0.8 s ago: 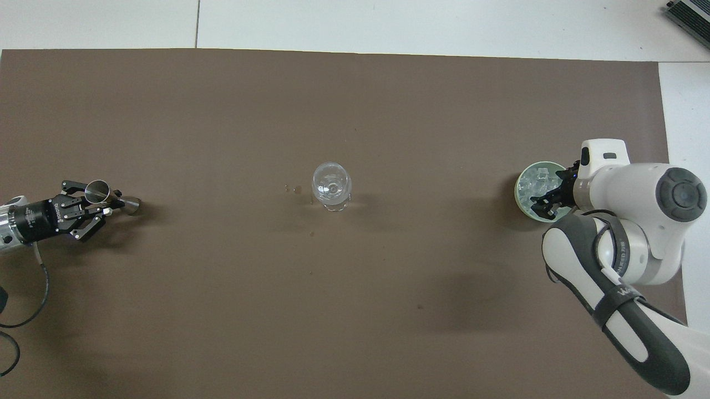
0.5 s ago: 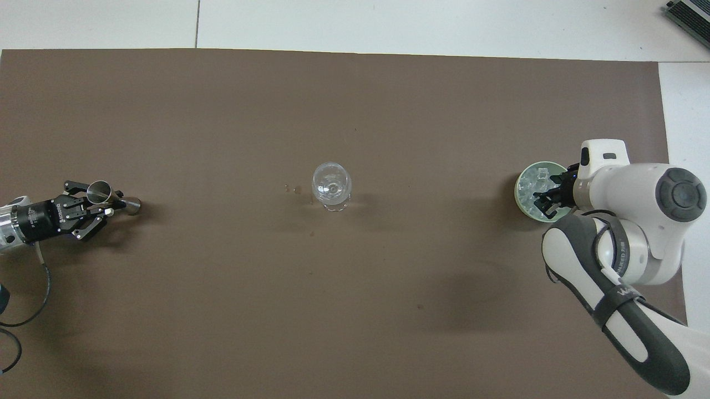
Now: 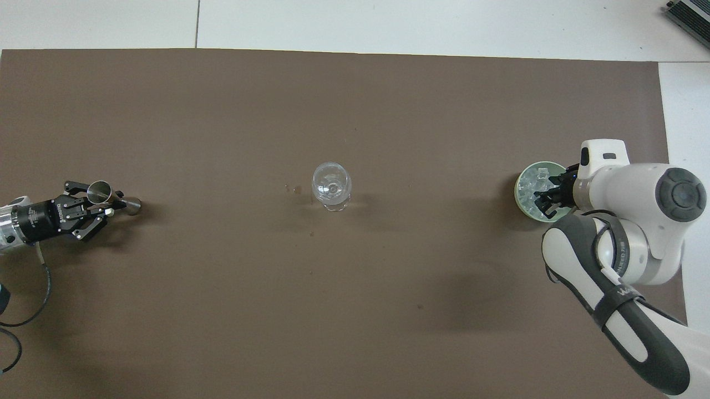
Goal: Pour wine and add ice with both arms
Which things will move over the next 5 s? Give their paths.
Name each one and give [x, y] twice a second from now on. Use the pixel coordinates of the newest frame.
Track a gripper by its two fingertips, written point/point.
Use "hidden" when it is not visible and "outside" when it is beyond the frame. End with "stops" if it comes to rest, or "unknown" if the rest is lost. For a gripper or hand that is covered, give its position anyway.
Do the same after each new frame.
clear ice cube: [541, 191] [541, 191] [546, 189] [558, 179] [509, 165] [444, 168] [386, 173] [334, 181] [327, 183] stops
robot's left gripper: [120, 191]/[124, 206] [109, 183]/[118, 218] [106, 183]/[115, 220] [93, 183]/[101, 220] [63, 174]/[71, 215] [41, 151]/[45, 201] [64, 149]/[52, 198] [77, 163]/[39, 197] [64, 178]/[10, 192] [62, 170]/[5, 180] [69, 167]/[12, 176]
robot's right gripper: [547, 183]/[537, 194] [545, 185]/[539, 192] [556, 180]/[549, 186] [569, 168]/[559, 171] [528, 158]/[516, 158] [446, 161]/[434, 158] [386, 165]/[375, 162] [353, 177]/[342, 174] [345, 178]/[334, 175] [337, 174]/[326, 171] [337, 176]/[322, 172]

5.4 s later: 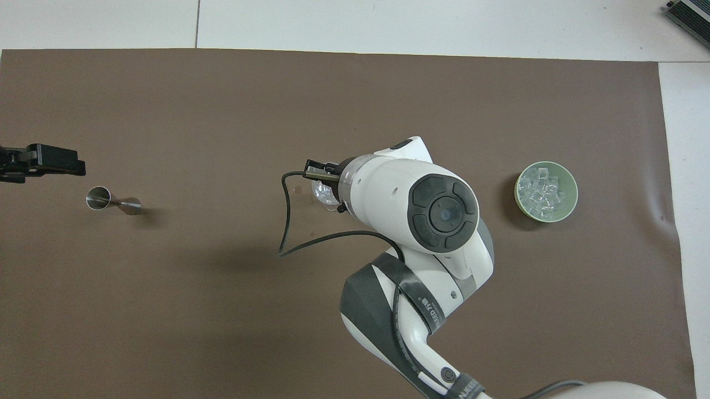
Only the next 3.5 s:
robot's left gripper: [80, 168]/[24, 176] [86, 171]/[29, 173] [90, 172]/[33, 173] [91, 181]/[35, 179] [84, 177]/[25, 175] [78, 179]/[18, 177] [86, 179]/[27, 176] [85, 178]/[25, 175]
robot's right gripper: [349, 179]/[312, 169] [401, 155]/[355, 140] [501, 145]/[451, 130] [576, 145]/[522, 132] [630, 155]/[570, 143] [677, 172]/[613, 163] [689, 182]/[624, 174] [688, 186]/[623, 179]

